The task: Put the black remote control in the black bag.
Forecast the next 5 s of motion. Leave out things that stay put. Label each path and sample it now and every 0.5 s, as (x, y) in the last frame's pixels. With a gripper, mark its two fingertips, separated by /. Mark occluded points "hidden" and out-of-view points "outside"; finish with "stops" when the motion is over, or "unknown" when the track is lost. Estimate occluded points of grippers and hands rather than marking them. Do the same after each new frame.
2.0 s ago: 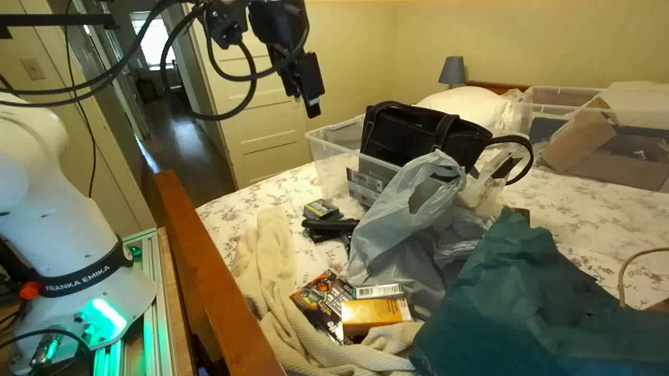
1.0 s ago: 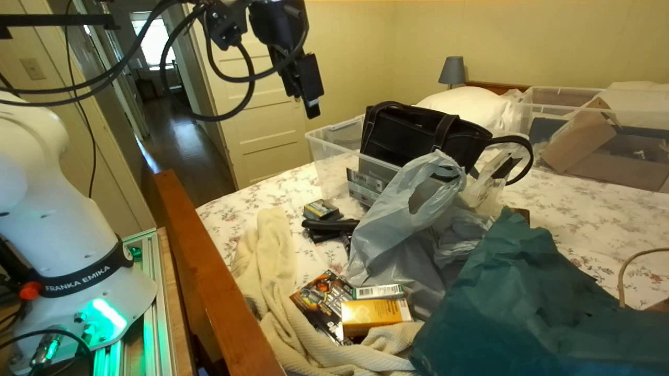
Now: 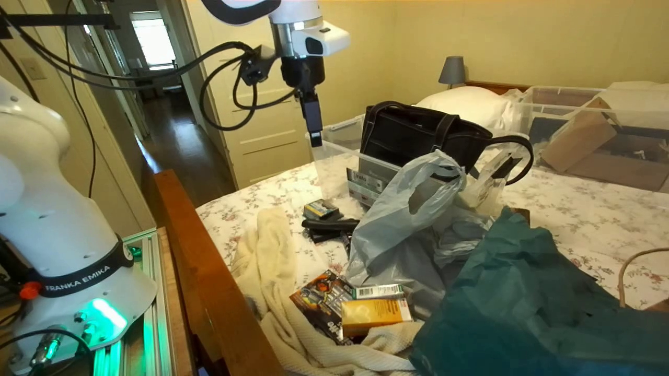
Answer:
gripper: (318, 146)/(313, 128) (336, 154)/(330, 135) (336, 154)/(331, 135) (326, 163)/(318, 142) (323, 186)/(316, 163) (326, 201)/(318, 177) (327, 206)/(318, 182) (326, 214)/(318, 190) (328, 222)/(323, 198) (329, 232)/(325, 208) (331, 235)/(329, 219)

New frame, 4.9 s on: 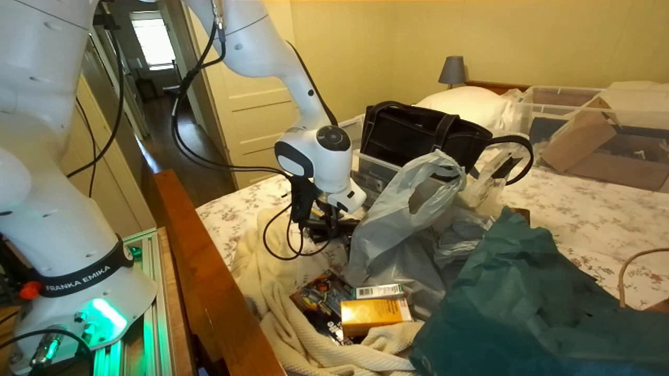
black remote control: (330, 225) (332, 224) (333, 223) (331, 211) (318, 195) (317, 172) (326, 149) (335, 141) (346, 131) (365, 114) (379, 107)
gripper: (330, 235)/(328, 218) (334, 231)/(333, 224) (335, 229)/(334, 222) (326, 219)/(325, 211) (315, 205)/(313, 198) (318, 182)/(315, 174) (328, 158)/(324, 151) (336, 149)/(331, 143) (352, 139)/(346, 133) (369, 121)/(362, 117) (384, 115)/(377, 112)

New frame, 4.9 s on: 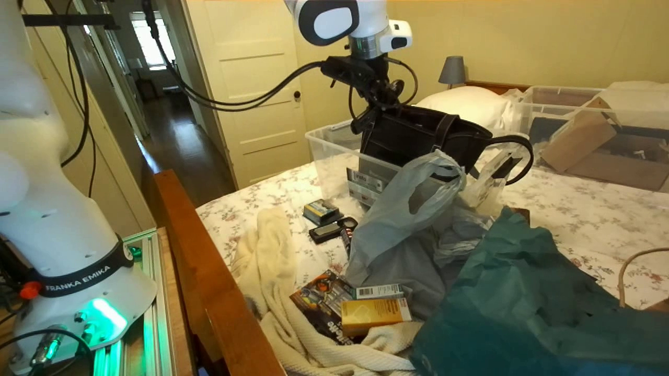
black remote control: (377, 108) (391, 101) (397, 103) (406, 107) (412, 108) (417, 111) (418, 122) (422, 139) stops
gripper: (382, 116)/(374, 112) (399, 107)/(390, 106) (405, 99)/(395, 100) (412, 98)/(402, 101) (412, 102)/(404, 106) (418, 103)/(411, 108) (423, 107)/(416, 113) (432, 100)/(416, 115) (437, 90)/(415, 110) (432, 93)/(407, 110) (426, 102)/(398, 114)

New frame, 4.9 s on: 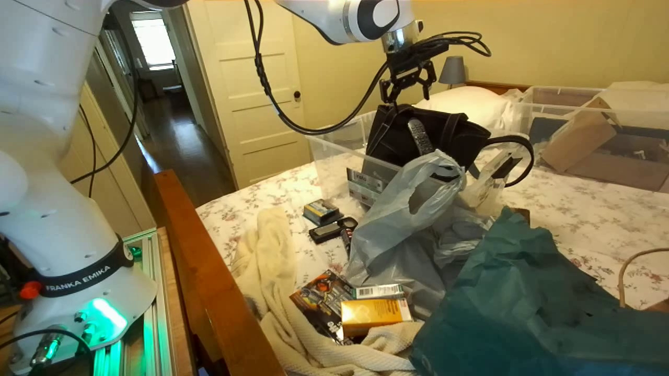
black remote control: (422, 141) (422, 141) (423, 142) (426, 143) (431, 132) (436, 113) (434, 109) (430, 119) (429, 128) (431, 131) hidden
gripper: (426, 100)/(398, 112) (425, 121)/(398, 131) (430, 128)/(404, 139) (431, 136)/(415, 144) (433, 131)/(419, 139) (439, 99)/(426, 109) (434, 97)/(421, 106) (430, 105)/(417, 114) (428, 116)/(414, 123) (437, 116)/(421, 126) (450, 110)/(425, 124)

